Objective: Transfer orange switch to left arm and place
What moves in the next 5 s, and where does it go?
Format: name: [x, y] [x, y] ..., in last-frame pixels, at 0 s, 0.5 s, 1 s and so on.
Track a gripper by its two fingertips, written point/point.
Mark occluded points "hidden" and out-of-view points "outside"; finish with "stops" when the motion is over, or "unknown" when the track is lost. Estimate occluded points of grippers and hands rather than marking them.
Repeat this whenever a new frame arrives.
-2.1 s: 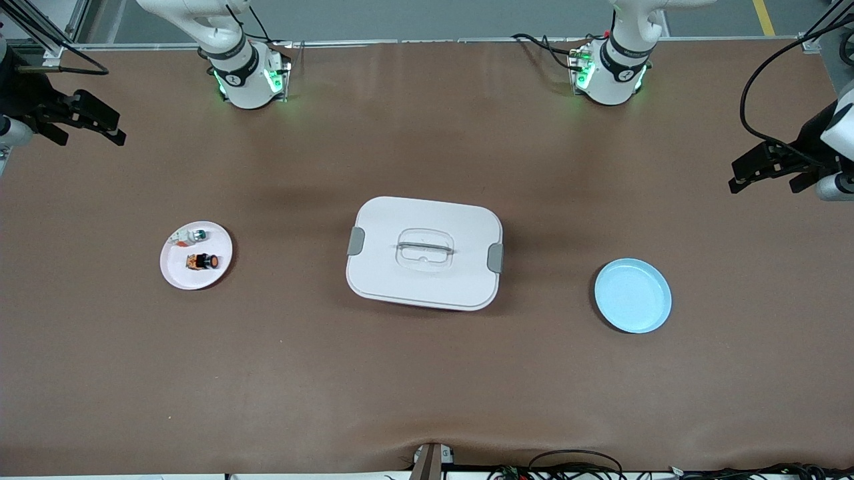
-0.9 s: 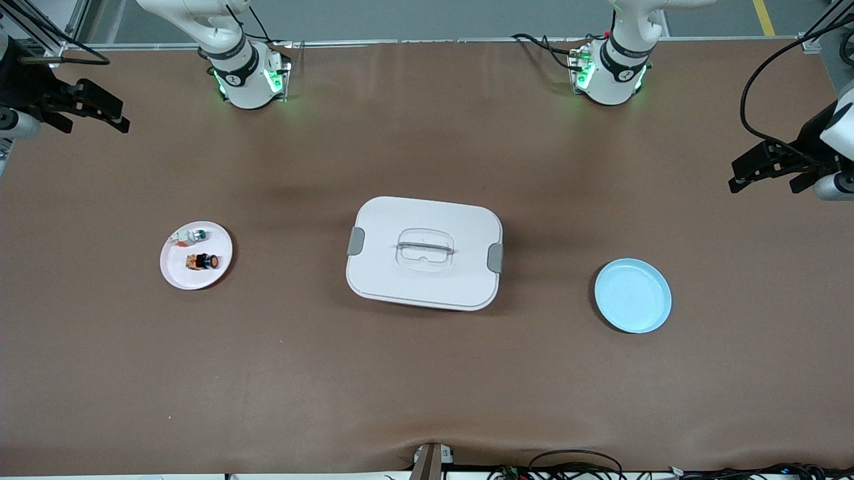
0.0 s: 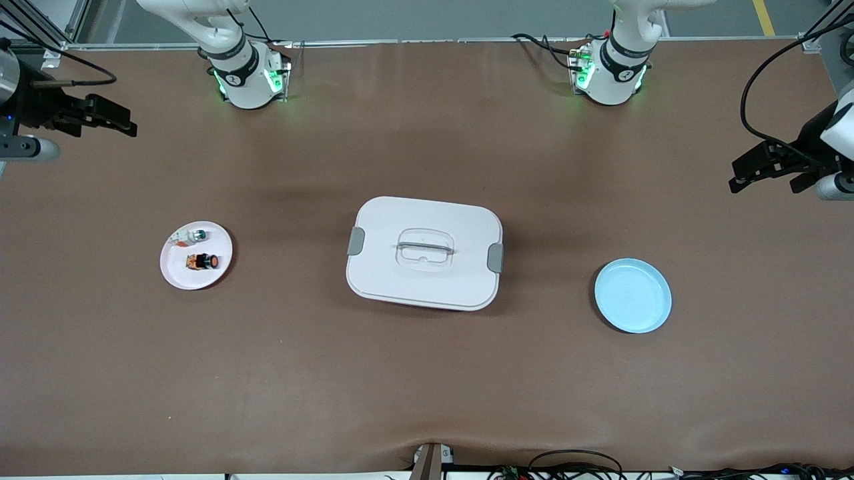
robot's right gripper: [83, 132]/[134, 132] [83, 170]/[129, 172] [113, 200]/[155, 202] [137, 220]/[175, 223] [148, 239]/[183, 242] [168, 251]/[200, 254] [179, 254]/[211, 257] [183, 260]/[215, 263] [182, 262]/[214, 264] [187, 263]/[211, 264] [192, 257]/[215, 260]

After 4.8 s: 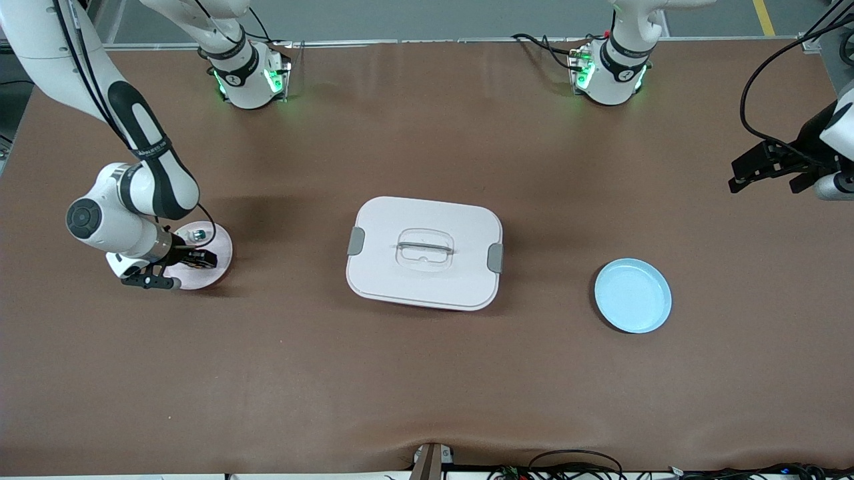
orange and black switch: [203, 261] [231, 244] [259, 227] [287, 211] [320, 210] [353, 218] [372, 222] [388, 226] [404, 230] [412, 233] [416, 236]
robot's left gripper: [733, 188]/[789, 188] [733, 188]/[789, 188] [696, 170]/[747, 179] [635, 150]/[674, 171] [549, 167]/[582, 191] [464, 187]/[498, 209] [422, 205]/[456, 224] [399, 221]/[433, 236] [400, 239]/[434, 254] [398, 245]/[432, 259] [404, 254]/[418, 260]
robot's right gripper: [188, 261]/[212, 263] [200, 245]/[221, 251] [233, 214]/[252, 228] [279, 202]/[294, 225] [316, 199]/[323, 230] [357, 208]/[361, 242] [374, 224]/[373, 260] [393, 230]/[391, 266] [409, 221]/[408, 257] [418, 221]/[417, 257] [422, 226]/[420, 262]

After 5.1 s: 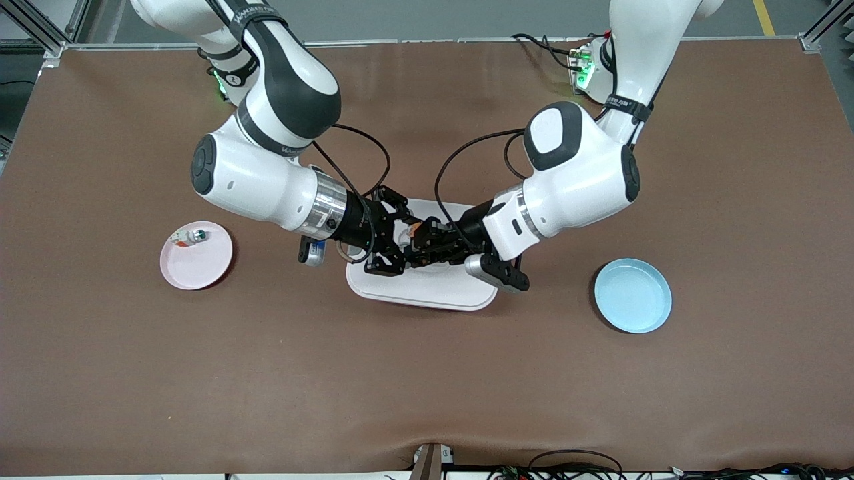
orange and black switch: [416, 236] [418, 236] [417, 236] [446, 226] [497, 214] [581, 190] [653, 151] [684, 159] [706, 169] [687, 227] [660, 256]
robot's left gripper: [404, 254]/[419, 261] [405, 257]/[419, 263] [405, 258]/[419, 264] [418, 246]/[431, 254] [483, 233]/[495, 239] [563, 209]/[574, 217] [637, 173]/[653, 181] [704, 171]/[723, 170] [711, 195]/[725, 180] [700, 246]/[704, 228] [672, 271]/[673, 254]
robot's right gripper: [422, 227]/[420, 263] [422, 229]/[420, 266] [408, 233]/[405, 280] [367, 238]/[377, 280] [316, 237]/[340, 271] [260, 241]/[294, 263] [174, 238]/[216, 245] [125, 233]/[172, 231] [82, 221]/[131, 216] [69, 212]/[118, 212] [74, 205]/[120, 206]

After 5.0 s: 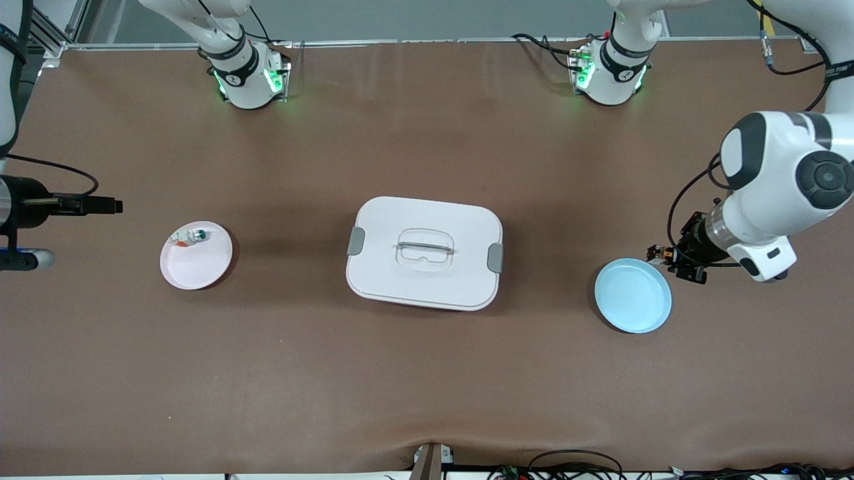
orange and black switch: [660, 256] [647, 267] [646, 275] [647, 279] [642, 282] stops
robot's left gripper: [672, 270]/[674, 254] [658, 281]/[658, 266] [654, 289]/[656, 274] [657, 291]/[657, 277] [647, 295]/[647, 281] [643, 296]/[643, 282] [645, 303]/[644, 278] [651, 313]/[649, 278] [641, 310]/[660, 284] [633, 301]/[669, 293] [635, 298]/[674, 298]
robot's right gripper: [73, 205]/[120, 206] [84, 202]/[131, 202] [76, 199]/[124, 198] [73, 200]/[122, 200] [69, 194]/[121, 193] [59, 177]/[111, 178] [62, 172]/[114, 175] [59, 164]/[111, 167] [56, 157]/[107, 161] [56, 158]/[107, 163] [49, 146]/[101, 150]

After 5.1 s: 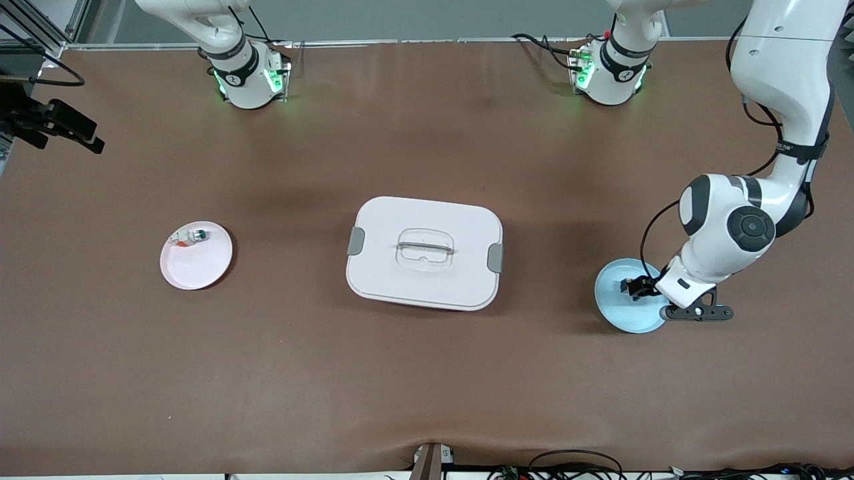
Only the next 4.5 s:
robot's left gripper: [636, 298]/[675, 298] [659, 294]/[701, 294] [692, 265]/[740, 263] [711, 223]/[763, 220] [719, 204]/[773, 201] [718, 198]/[773, 197] [724, 194]/[779, 193] [740, 167]/[798, 165] [734, 160]/[792, 159] [733, 158]/[790, 156]

